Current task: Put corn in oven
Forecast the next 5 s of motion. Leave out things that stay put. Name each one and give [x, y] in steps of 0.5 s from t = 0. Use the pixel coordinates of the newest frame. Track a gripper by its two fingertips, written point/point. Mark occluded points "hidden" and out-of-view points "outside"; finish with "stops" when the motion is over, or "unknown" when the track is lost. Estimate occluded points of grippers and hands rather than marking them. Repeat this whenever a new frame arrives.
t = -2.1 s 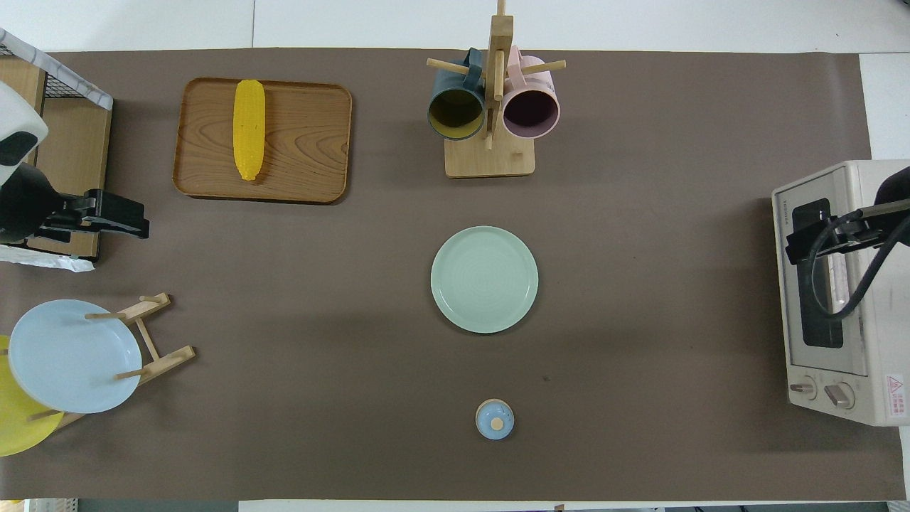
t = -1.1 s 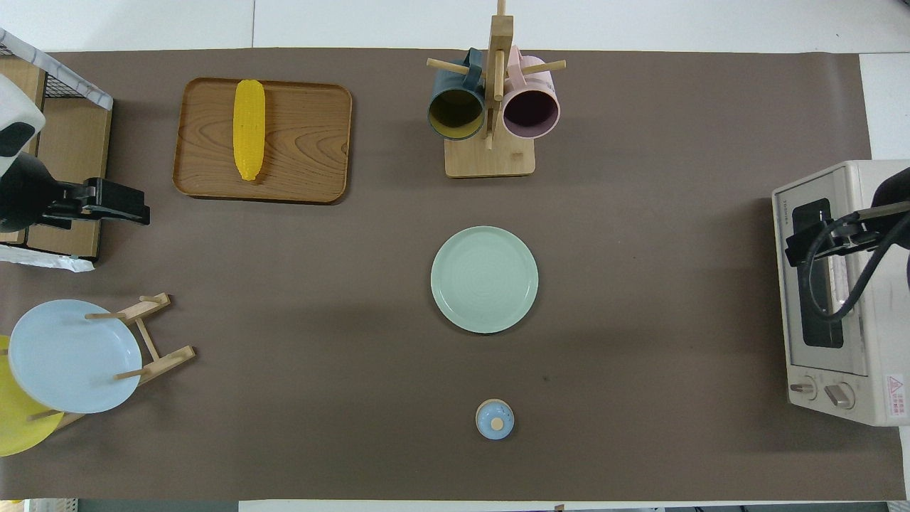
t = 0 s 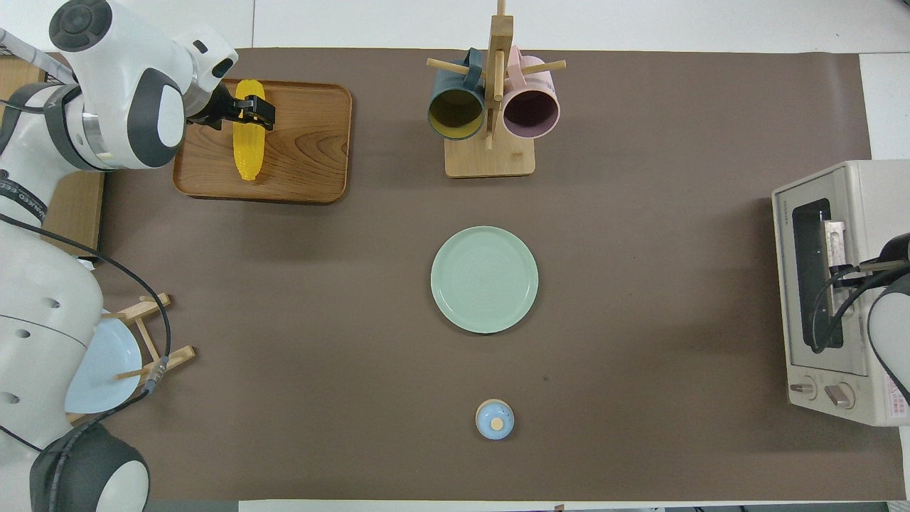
yellow corn cob: [249, 129] [249, 129] [248, 130] [307, 186] [444, 284] [485, 290] [483, 284] [483, 283] [485, 283] hidden [485, 283]
oven door with glass window: [818, 270] [817, 270] [812, 270] [774, 273] [749, 276] [740, 278] stops
robot's left gripper: [265, 122]/[218, 122] [265, 122]/[225, 120] [260, 120]/[231, 119] [312, 167]/[278, 171] [466, 269]/[433, 273] [503, 278]/[473, 281] [505, 269]/[462, 275] [419, 226]/[363, 238] [226, 187]/[162, 196] [139, 242]/[63, 246] [142, 231]/[68, 236]
robot's right gripper: [845, 280]/[844, 280] [846, 281]/[846, 281] [835, 281]/[834, 281] [751, 271]/[751, 271] [701, 265]/[701, 265] [685, 266]/[684, 267] [649, 251]/[615, 258] [609, 245]/[557, 251] [574, 241]/[516, 246] [442, 254]/[389, 255] [434, 267]/[408, 268]

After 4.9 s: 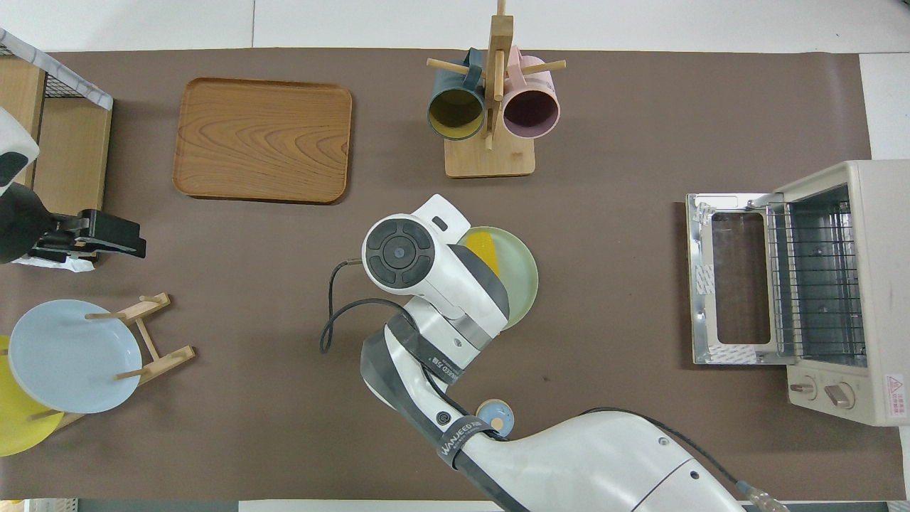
yellow corn cob: [485, 283] [485, 283] [502, 274] [569, 247] hidden [793, 286] hidden hidden hidden [826, 286] [826, 286]
light green plate: [485, 279] [485, 279] [497, 272] [553, 243] hidden hidden hidden hidden hidden [823, 286] [823, 286]
robot's left gripper: [140, 239]/[64, 244] [154, 219]/[82, 225] [164, 220]/[92, 224] [155, 220]/[82, 223] stops
robot's right gripper: [436, 263]/[402, 265] [442, 281]/[421, 282] [440, 279]/[438, 279] [520, 239]/[519, 239] [673, 263]/[672, 263] [734, 278]/[732, 278] [762, 284]/[760, 284] [774, 286]/[768, 286] [767, 268]/[741, 271] [674, 264]/[673, 264] [667, 271]/[667, 272]

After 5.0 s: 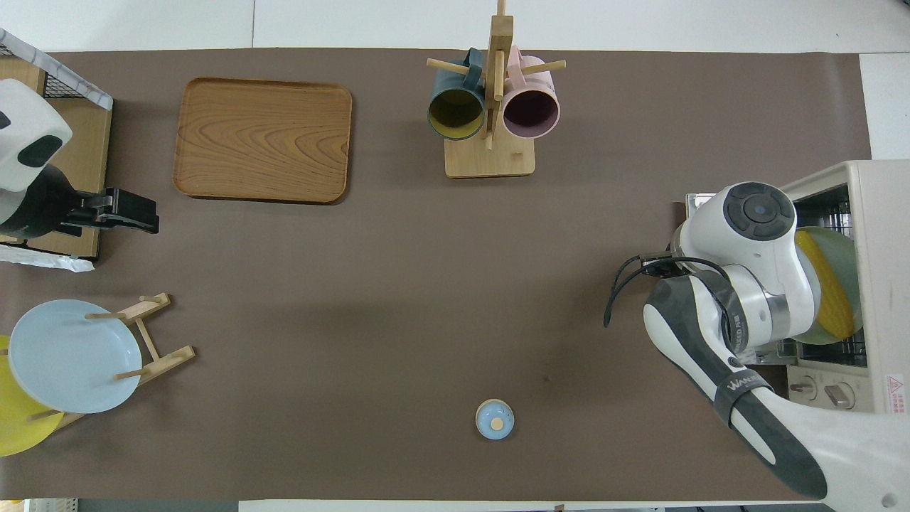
light green plate: [823, 286] [823, 286] hidden [857, 282] stops
oven door with glass window: [738, 279] [743, 278] [781, 273] [818, 270] stops
robot's right gripper: [667, 271]/[666, 272] [684, 275]/[683, 275] [764, 269]/[763, 269] [835, 271]/[831, 272] [814, 245]/[761, 255] [785, 231]/[718, 237] [840, 247]/[768, 249] [843, 248]/[772, 249] [849, 248]/[778, 248] [881, 239]/[807, 236] [879, 238]/[804, 236]

